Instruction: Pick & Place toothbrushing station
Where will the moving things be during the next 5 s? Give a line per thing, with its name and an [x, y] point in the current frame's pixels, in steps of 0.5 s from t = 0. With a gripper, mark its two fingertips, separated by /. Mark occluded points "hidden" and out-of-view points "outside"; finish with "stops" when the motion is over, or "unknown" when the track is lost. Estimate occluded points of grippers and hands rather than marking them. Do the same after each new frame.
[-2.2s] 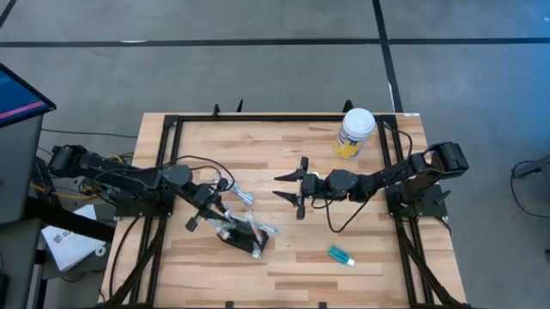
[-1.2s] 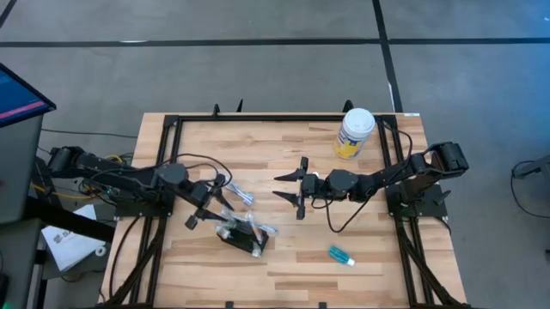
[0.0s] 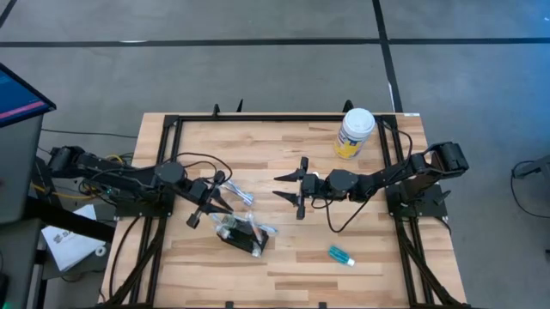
robot's right gripper: [272, 191]/[274, 180] [272, 191]/[274, 180] [272, 190]/[274, 179] [275, 173]/[277, 164] [296, 166]/[299, 160] [311, 169]/[317, 159] [313, 175]/[321, 165] [313, 181]/[321, 172] [309, 183]/[317, 173] stops

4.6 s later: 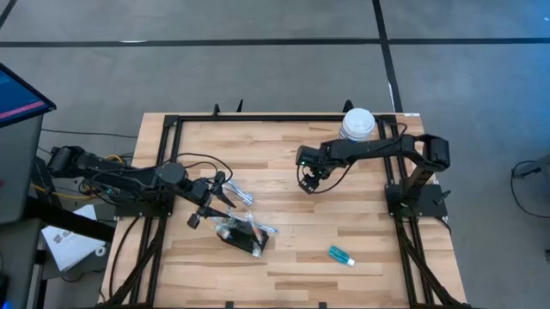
teal mouthwash bottle: hidden hidden hidden hidden hidden [292, 179] [287, 186] [279, 197] [270, 207] [260, 217] [253, 224]
robot's left gripper: [235, 208]/[231, 217] [235, 208]/[231, 217] [235, 208]/[231, 217] [235, 208]/[231, 217] [236, 207]/[230, 217] [237, 194]/[230, 210] [238, 181]/[236, 195] [237, 173]/[237, 187] stops
robot's right gripper: [309, 181]/[318, 172] [310, 181]/[317, 174] [311, 179]/[315, 175] [312, 179]/[315, 176] [307, 173]/[309, 170] [295, 178]/[297, 174] [289, 189]/[290, 184] [286, 194]/[287, 189] [269, 217]/[269, 211] [260, 219]/[260, 213] [254, 229]/[253, 224]

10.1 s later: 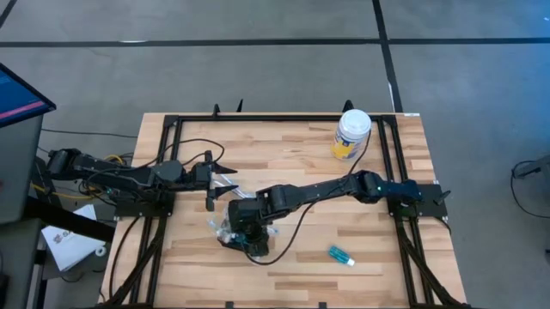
robot's right gripper: [246, 240]/[245, 233] [250, 236]/[249, 229] [271, 224]/[270, 217] [286, 206]/[286, 199] [289, 204]/[289, 196] [305, 198]/[306, 190] [326, 214]/[328, 207] [342, 237]/[345, 231] [347, 252]/[350, 247] [348, 265]/[351, 259] [352, 267]/[355, 262]

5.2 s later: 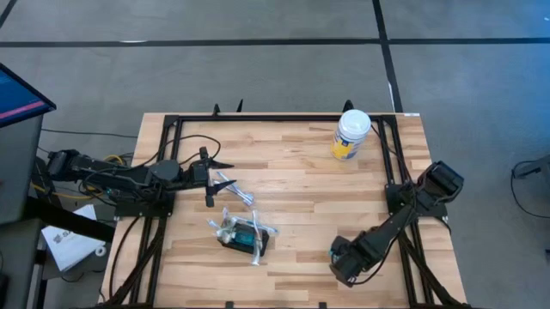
teal mouthwash bottle: [341, 256] [341, 256] [341, 256] [339, 257] [337, 257] [335, 257] [331, 256] hidden [297, 227] [291, 223] [284, 224]
robot's left gripper: [234, 167]/[236, 180] [234, 167]/[236, 180] [234, 167]/[236, 180] [234, 167]/[236, 180] [234, 167]/[236, 180] [234, 167]/[236, 180] [234, 164]/[236, 177] [234, 166]/[235, 180] [233, 173]/[233, 187] [246, 186]/[246, 201] [258, 204]/[258, 217]
robot's right gripper: [352, 267]/[356, 260] [348, 271]/[352, 261] [347, 269]/[351, 262] [347, 268]/[350, 263] [342, 268]/[345, 261] [343, 266]/[345, 262] [337, 258]/[339, 253] [320, 244]/[321, 239] [306, 232]/[307, 227] [300, 229]/[301, 224] [291, 234]/[291, 228]

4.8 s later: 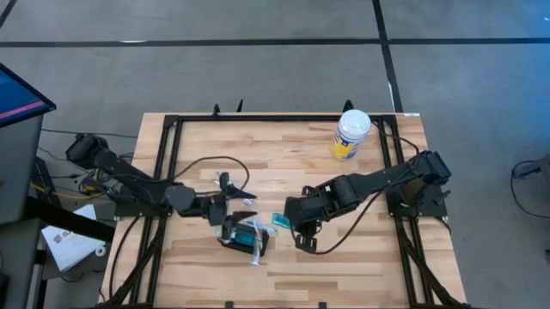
teal mouthwash bottle: [286, 223] [279, 227] [274, 226] [270, 224] [268, 223] [263, 222] [261, 224] stops
robot's left gripper: [257, 198]/[257, 212] [258, 207]/[258, 220] [257, 212]/[257, 222] [257, 212]/[257, 221] [257, 211]/[257, 222] [258, 217]/[257, 227] [257, 217]/[257, 226] [257, 216]/[257, 225] [257, 222]/[256, 229] stops
robot's right gripper: [295, 229]/[296, 224] [287, 234]/[287, 229] [280, 233]/[280, 228] [278, 231]/[278, 226] [276, 229]/[276, 224] [270, 230]/[270, 225] stops

